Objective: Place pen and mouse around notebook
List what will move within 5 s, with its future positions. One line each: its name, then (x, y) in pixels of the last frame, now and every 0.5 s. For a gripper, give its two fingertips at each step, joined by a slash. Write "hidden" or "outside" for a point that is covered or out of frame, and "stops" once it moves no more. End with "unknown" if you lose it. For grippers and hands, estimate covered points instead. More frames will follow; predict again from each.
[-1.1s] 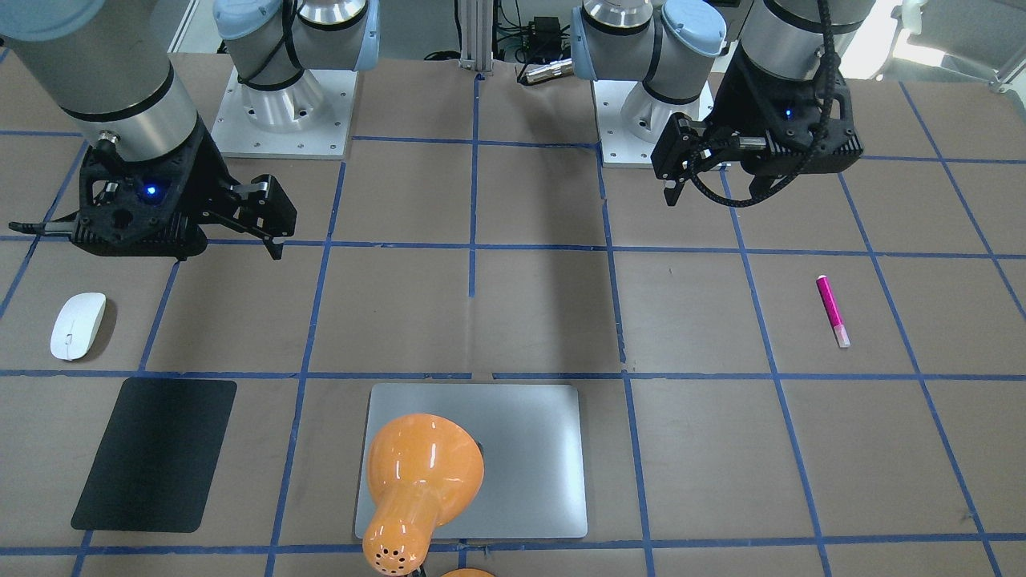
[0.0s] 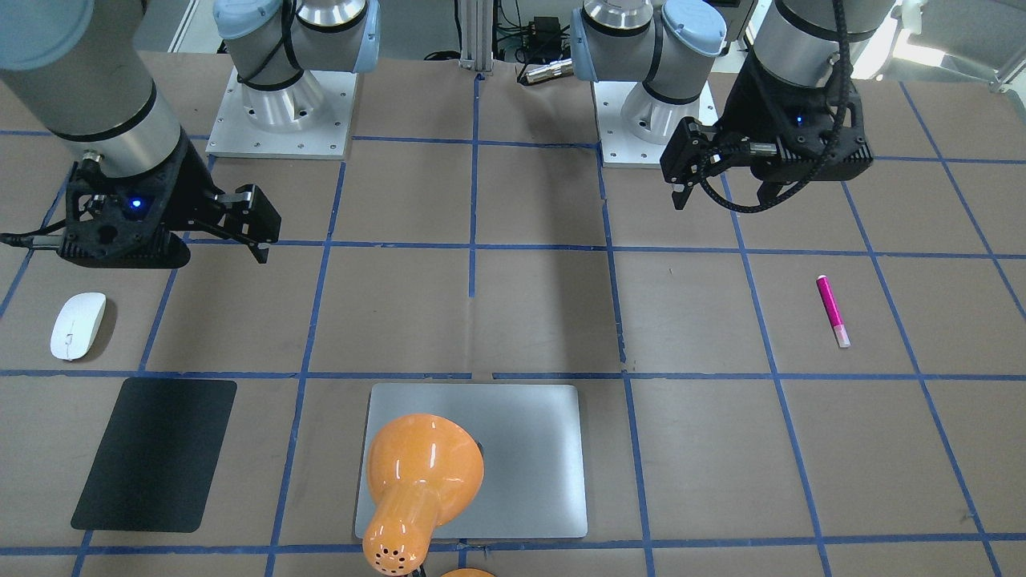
white computer mouse: (79, 325) (79, 325) (79, 325) (79, 325) (71, 331) (62, 339) (52, 346) (87, 394) (136, 455) (144, 463) (146, 463)
pink pen: (832, 311) (832, 311) (832, 311) (832, 311) (826, 311) (818, 311) (810, 311) (721, 315) (607, 320) (537, 313) (473, 305)
robot's left gripper: (779, 207)/(702, 208) (862, 275)/(797, 272) (865, 327)/(811, 324) (852, 332)/(803, 329) (836, 334)/(814, 333) (833, 334)/(824, 333) (821, 335)/(812, 336) (759, 341)/(751, 344) (639, 340)/(634, 346) (525, 312)/(521, 319) (499, 308)/(496, 315)
robot's right gripper: (236, 262)/(154, 262) (122, 303)/(47, 309) (58, 313)/outside (87, 309)/(26, 310) (102, 314)/(44, 316) (102, 315)/(56, 318) (82, 331)/(40, 334) (130, 416)/(86, 418) (166, 451)/(124, 452) (175, 440)/(111, 441) (209, 363)/(137, 366)

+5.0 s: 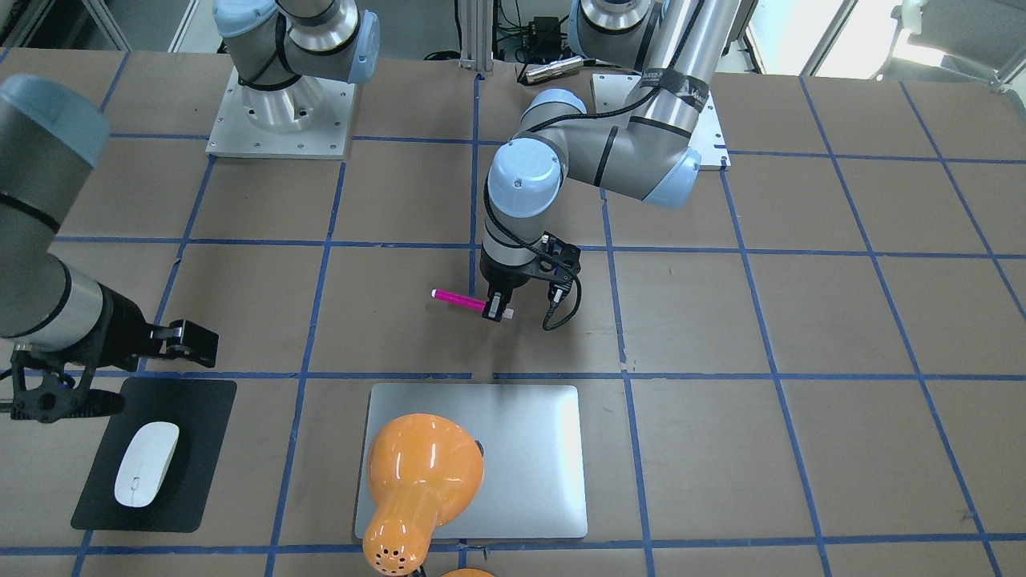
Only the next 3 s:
robot's left gripper: (498, 308)/(496, 316) (503, 299)/(494, 327) (549, 278)/(517, 318) (651, 230)/(598, 250) (712, 222)/(642, 226) stops
robot's right gripper: (210, 360)/(138, 363) (213, 277)/(134, 277) (253, 271)/(174, 270) (286, 272)/(207, 271) (277, 277)/(196, 275) (271, 265)/(188, 263) (269, 250)/(184, 248)

